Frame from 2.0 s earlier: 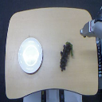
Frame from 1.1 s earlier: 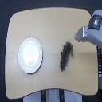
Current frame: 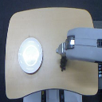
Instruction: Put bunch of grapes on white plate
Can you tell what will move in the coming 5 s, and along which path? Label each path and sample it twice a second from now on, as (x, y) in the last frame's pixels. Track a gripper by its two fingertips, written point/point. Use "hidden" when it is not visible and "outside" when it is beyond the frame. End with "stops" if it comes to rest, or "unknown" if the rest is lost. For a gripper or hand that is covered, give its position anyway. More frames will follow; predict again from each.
bunch of dark grapes: (66, 56) (66, 56) (66, 56) (66, 56) (66, 57) (66, 57) (66, 57) (65, 54) (62, 50) (54, 50) (40, 55)
grey robot gripper: (60, 55)/(73, 55) (58, 53)/(71, 54) (59, 53)/(72, 54) (59, 53)/(71, 54) (60, 53)/(71, 54) (62, 53)/(69, 54) (63, 53)/(68, 53) (63, 50)/(67, 50) (60, 46)/(64, 46) (51, 45)/(55, 45) (37, 50)/(41, 49)

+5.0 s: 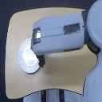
bunch of dark grapes: (40, 55) (29, 62) (23, 65) (24, 60) (26, 55) (29, 56) (31, 56) stops
grey robot gripper: (37, 50)/(41, 49) (25, 58)/(30, 57) (20, 60)/(24, 59) (21, 55)/(25, 55) (24, 51)/(28, 51) (26, 52)/(31, 51) (27, 52)/(34, 52) (24, 51)/(35, 51) (21, 49)/(35, 48) (16, 45)/(31, 45) (16, 41)/(32, 41)

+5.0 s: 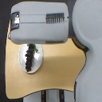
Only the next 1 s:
grey robot gripper: (16, 41)/(32, 41) (40, 37)/(56, 38) (63, 34)/(79, 35)

